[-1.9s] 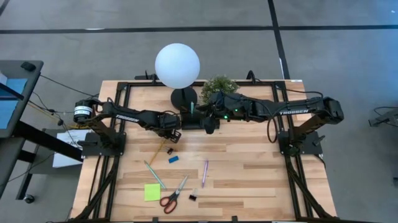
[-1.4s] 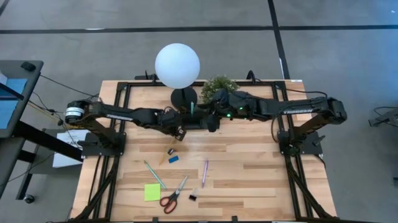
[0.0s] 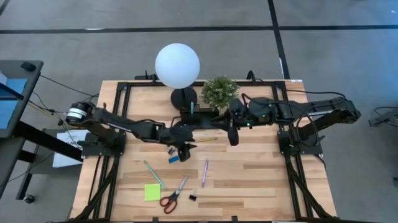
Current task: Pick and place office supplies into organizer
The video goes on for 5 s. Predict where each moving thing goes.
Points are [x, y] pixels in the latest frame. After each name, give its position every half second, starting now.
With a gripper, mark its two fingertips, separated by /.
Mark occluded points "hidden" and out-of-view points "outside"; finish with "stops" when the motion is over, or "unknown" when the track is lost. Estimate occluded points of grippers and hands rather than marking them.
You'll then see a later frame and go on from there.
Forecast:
yellow pencil: [203, 141] [202, 141] [202, 141] [202, 140] [203, 138] [200, 142] [193, 126] [186, 111] hidden hidden hidden
robot's left gripper: [195, 141]/[197, 146] [187, 140]/[188, 145] [188, 140]/[189, 144] [192, 140]/[193, 144] [192, 145]/[192, 145] [192, 145]/[192, 145] [187, 130]/[187, 130] [176, 112]/[176, 112] [178, 110]/[178, 110] [183, 107]/[182, 108] [189, 102]/[187, 106]
robot's right gripper: [210, 124]/[210, 121] [211, 120]/[212, 118] [209, 109]/[210, 107] [209, 109]/[210, 107] [210, 111]/[210, 109] [210, 112]/[211, 110] [215, 121]/[216, 119] [215, 122]/[216, 119] [215, 126]/[216, 123] stops

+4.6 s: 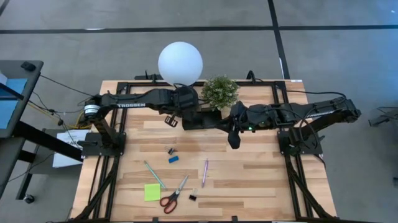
robot's left gripper: [185, 105]/[184, 107] [191, 102]/[189, 107] [181, 121]/[182, 125] [159, 154]/[160, 157] [147, 158]/[149, 161] [142, 128]/[144, 130] [138, 127]/[140, 129] stops
robot's right gripper: [215, 126]/[216, 124] [215, 125]/[216, 122] [217, 118]/[218, 116] [216, 133]/[216, 130] [219, 145]/[217, 143] [217, 158]/[215, 156] [203, 169]/[200, 167] [199, 176]/[197, 174] [203, 178]/[197, 173] [204, 173]/[200, 170] [203, 171]/[199, 169]

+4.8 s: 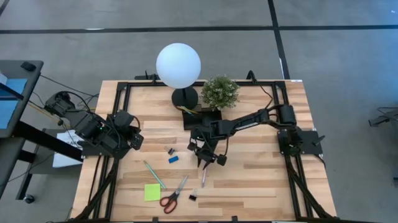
purple pen: [205, 173] [201, 173] [200, 170] [199, 171] [196, 173] [192, 173] [191, 170] hidden hidden hidden hidden
robot's left gripper: [138, 129]/[140, 130] [138, 128]/[140, 130] [138, 129]/[140, 130] [138, 129]/[140, 130] [138, 129]/[140, 130] [139, 127]/[141, 129] [139, 126]/[141, 127] [139, 123]/[142, 125] [139, 119]/[141, 120] stops
robot's right gripper: [202, 170]/[198, 168] [203, 169]/[199, 167] [205, 172]/[201, 171] [202, 171]/[200, 171] [197, 175]/[197, 175] [193, 175]/[192, 175] [201, 154]/[200, 153] [210, 103]/[210, 102] [201, 106]/[201, 105] [202, 108]/[202, 106] [200, 110]/[199, 106]

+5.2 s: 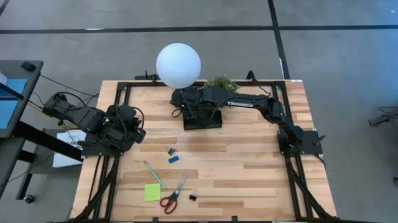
mint green pen: [155, 175] [155, 175] [155, 175] [155, 175] [155, 175] [155, 175] [155, 175] [160, 172] [169, 167] [175, 165] [175, 165]
robot's left gripper: [139, 119]/[141, 121] [138, 132]/[140, 134] [144, 158]/[144, 161] [142, 157]/[142, 159] [145, 158]/[144, 161] [142, 160]/[141, 163] [145, 161]/[144, 163] [144, 164]/[144, 164] [150, 167]/[150, 167] [156, 168]/[156, 169] [162, 157]/[162, 162]
robot's right gripper: [197, 109]/[196, 105] [192, 118]/[192, 115] [217, 132]/[215, 129] [234, 154]/[232, 150] [228, 153]/[225, 150] [223, 131]/[222, 128] stops

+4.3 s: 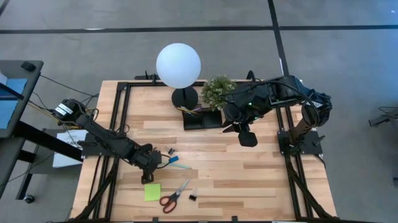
mint green pen: [175, 165] [175, 165] [175, 165] [175, 165] [178, 167] [181, 167] [182, 168] [182, 171] [185, 172] [188, 173] [188, 156]
robot's left gripper: [156, 169]/[156, 169] [159, 160]/[160, 165] [161, 158]/[162, 162] [159, 158]/[159, 162] [165, 158]/[165, 163] [170, 165]/[170, 170] [173, 170]/[173, 174] [174, 172]/[174, 176] [178, 174]/[178, 178] [182, 174]/[183, 176] [185, 171]/[185, 172]

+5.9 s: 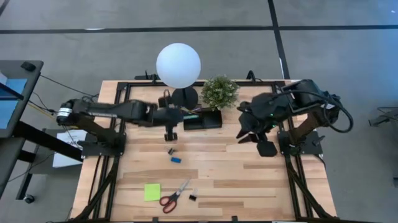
robot's left gripper: [181, 118]/[181, 118] [182, 108]/[182, 108] [185, 111]/[185, 111] [190, 109]/[189, 114] [189, 117]/[188, 122] [165, 127]/[165, 132] [169, 151]/[168, 158] [176, 149]/[171, 157] [171, 151]/[166, 159] [174, 151]/[170, 158] [171, 150]/[166, 157]
robot's right gripper: [239, 143]/[237, 139] [243, 152]/[241, 148] [242, 151]/[241, 147] [242, 151]/[241, 147] [250, 149]/[248, 145] [262, 149]/[260, 145] [249, 152]/[247, 148] [243, 143]/[242, 139] stops

